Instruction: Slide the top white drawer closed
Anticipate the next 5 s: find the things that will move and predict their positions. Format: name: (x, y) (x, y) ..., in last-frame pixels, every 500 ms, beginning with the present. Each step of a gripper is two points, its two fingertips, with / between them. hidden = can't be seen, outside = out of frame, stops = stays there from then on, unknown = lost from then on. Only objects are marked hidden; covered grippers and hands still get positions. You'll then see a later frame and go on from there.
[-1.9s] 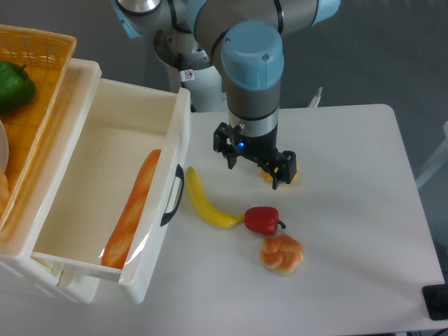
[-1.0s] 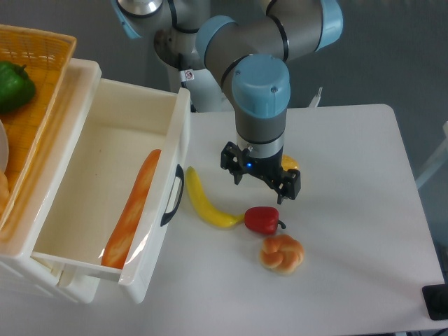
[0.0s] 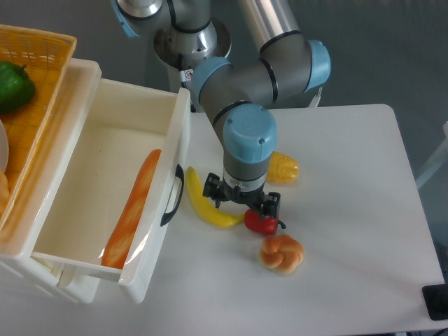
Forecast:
top white drawer with black handle: (113, 186) (113, 186) (113, 186) (112, 187) (111, 187) (108, 187) (102, 186) (95, 183) (89, 182) (82, 180) (72, 178)
orange-brown baguette: (132, 211) (132, 211) (132, 211) (131, 212) (130, 212) (127, 212) (120, 210) (113, 208) (107, 207) (99, 204) (90, 202)
gripper: (259, 216)/(220, 204) (245, 222)/(205, 210) (243, 222)/(204, 210) (238, 223)/(199, 211) (233, 224)/(195, 211) (230, 225)/(191, 211) (224, 224)/(185, 210) (215, 221)/(177, 206) (211, 218)/(173, 202) (203, 216)/(164, 200) (193, 215)/(155, 198)

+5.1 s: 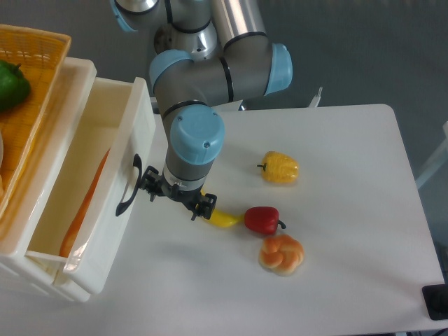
top white drawer with black handle: (71, 178) (61, 175) (51, 173) (45, 171) (39, 171) stops
orange-brown baguette: (90, 202) (79, 200) (69, 197) hidden hidden hidden hidden hidden hidden hidden hidden
gripper: (192, 215)/(154, 198) (181, 216)/(143, 197) (169, 214)/(131, 195) (164, 213)/(126, 193) (157, 213)/(120, 193) (156, 212)/(118, 192) (155, 212)/(117, 192) (155, 212)/(117, 192) (152, 212)/(115, 192) stops

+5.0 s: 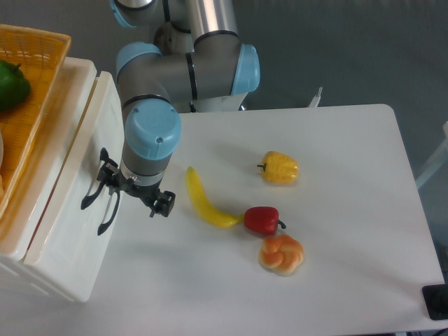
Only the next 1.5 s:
gripper: (151, 212)/(113, 192) (176, 216)/(137, 197) (242, 215)/(203, 194) (309, 196)/(275, 169)

